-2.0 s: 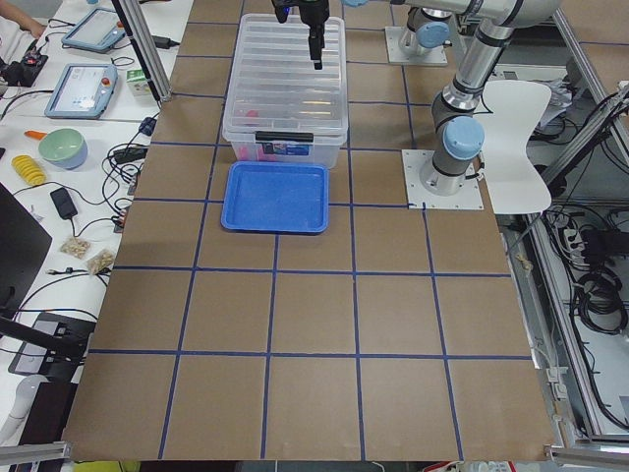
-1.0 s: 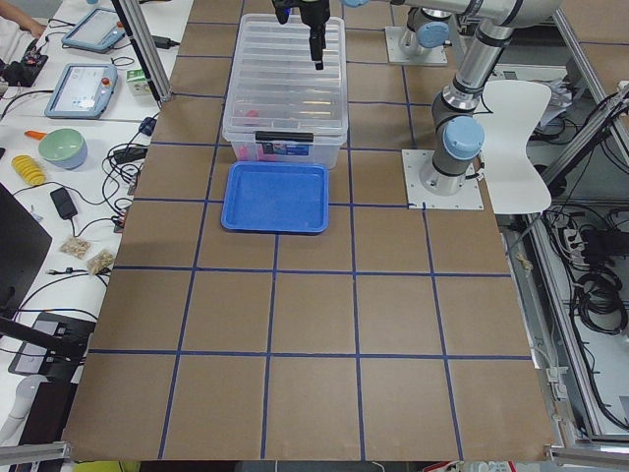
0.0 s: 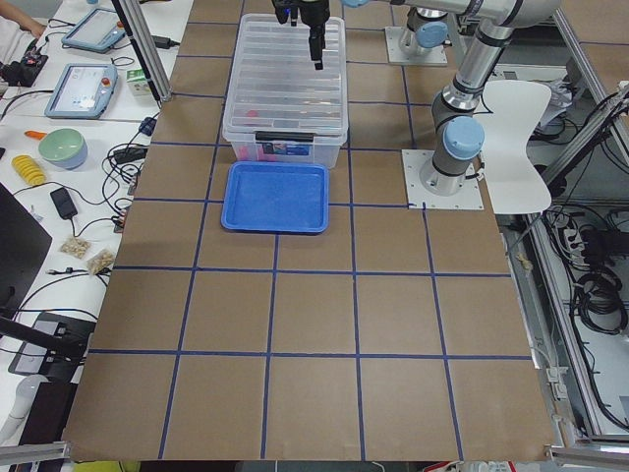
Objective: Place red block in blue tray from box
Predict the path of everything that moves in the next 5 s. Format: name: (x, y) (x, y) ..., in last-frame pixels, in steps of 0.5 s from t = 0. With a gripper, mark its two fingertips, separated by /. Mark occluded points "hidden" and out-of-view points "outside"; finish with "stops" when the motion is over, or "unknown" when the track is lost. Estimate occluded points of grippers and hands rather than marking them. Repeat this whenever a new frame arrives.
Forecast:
clear plastic box lid: (288, 72) (289, 67) (289, 61) (290, 53) (291, 43) (292, 34) (292, 29) stops
robot's left gripper: (320, 70)/(322, 51) (319, 70)/(322, 51) (319, 71)/(321, 51) (318, 71)/(321, 52) (317, 72)/(320, 53) (311, 81)/(313, 61) (294, 101)/(296, 81) (289, 112)/(291, 96) (290, 121)/(291, 107) (287, 131)/(289, 117) (286, 136)/(289, 122)
robot's right gripper: (294, 28)/(294, 14) (293, 24)/(292, 11) (292, 18)/(291, 5) (292, 10)/outside (293, 2)/outside outside outside outside outside outside outside

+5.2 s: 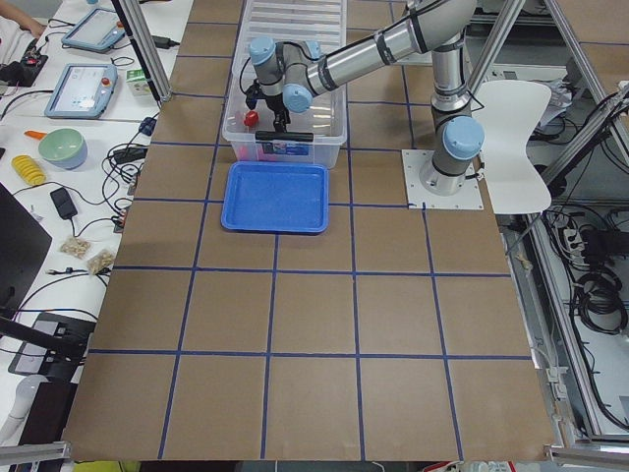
red block: hidden hidden hidden hidden (268, 107) (264, 99) (266, 133) (268, 167) (270, 188) (270, 195) (270, 199)
robot's left gripper: (286, 138)/(289, 124) (286, 144)/(289, 130) (286, 145)/(288, 136) (280, 137)/(281, 130) (277, 107)/(278, 100) (269, 107)/(270, 99) (269, 154)/(270, 145) (273, 184)/(274, 175) (276, 196)/(277, 188) (276, 202)/(277, 194) (275, 207)/(277, 196)

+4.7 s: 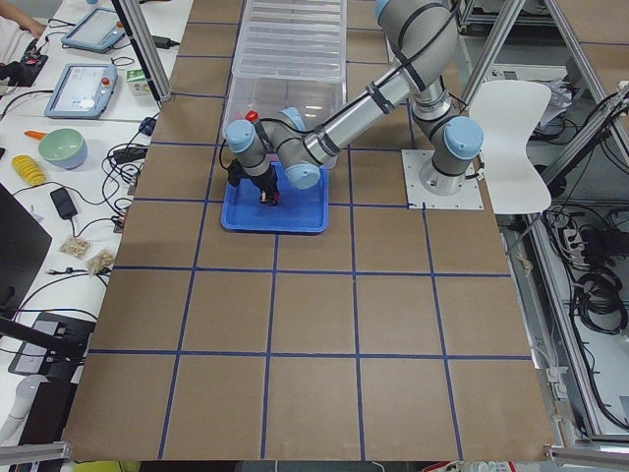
clear plastic box lid: (293, 27) (293, 27) (293, 27) (293, 28) (292, 35) (291, 45) (290, 56) (289, 64) (288, 68) stops
robot's left gripper: (276, 204)/(277, 196) (273, 208)/(276, 190) (268, 191)/(273, 168) (271, 147)/(273, 124) (286, 106)/(288, 85) (300, 89)/(302, 69) (306, 88)/(308, 68) (315, 89)/(316, 69) stops
robot's right gripper: outside outside outside outside outside outside (293, 7)/outside (292, 14)/(295, 2) (292, 18)/(294, 6) (288, 4)/outside outside

